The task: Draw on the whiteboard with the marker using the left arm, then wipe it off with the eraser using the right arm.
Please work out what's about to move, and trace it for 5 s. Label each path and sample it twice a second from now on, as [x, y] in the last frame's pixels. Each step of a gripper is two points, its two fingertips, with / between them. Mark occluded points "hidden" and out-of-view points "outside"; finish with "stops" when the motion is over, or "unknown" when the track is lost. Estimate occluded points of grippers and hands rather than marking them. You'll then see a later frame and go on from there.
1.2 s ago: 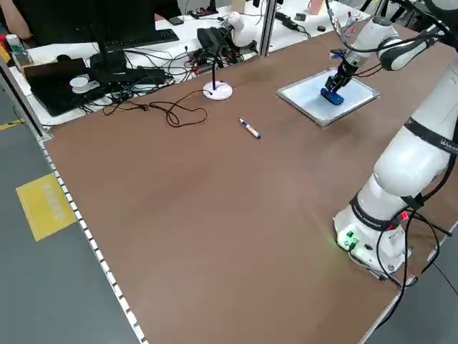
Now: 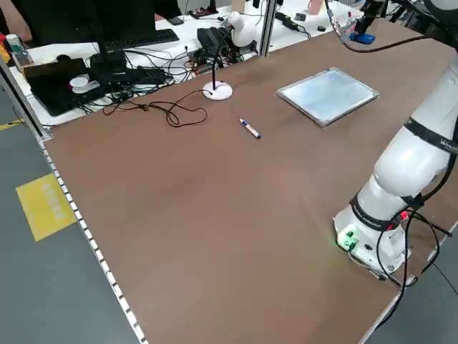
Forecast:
blue whiteboard eraser: [362, 38] [370, 40] [378, 42] [386, 44] [384, 49] [382, 54] [380, 56] stops
black robot gripper: [357, 34]/[362, 34] [365, 37]/[370, 35] [374, 39]/[379, 37] [382, 41]/[387, 39] [380, 46]/[385, 44] [377, 51]/[382, 49] [376, 53]/[381, 51] [375, 54]/[381, 51] [374, 54]/[381, 52] [381, 32]/[392, 26] [382, 16]/[393, 21]

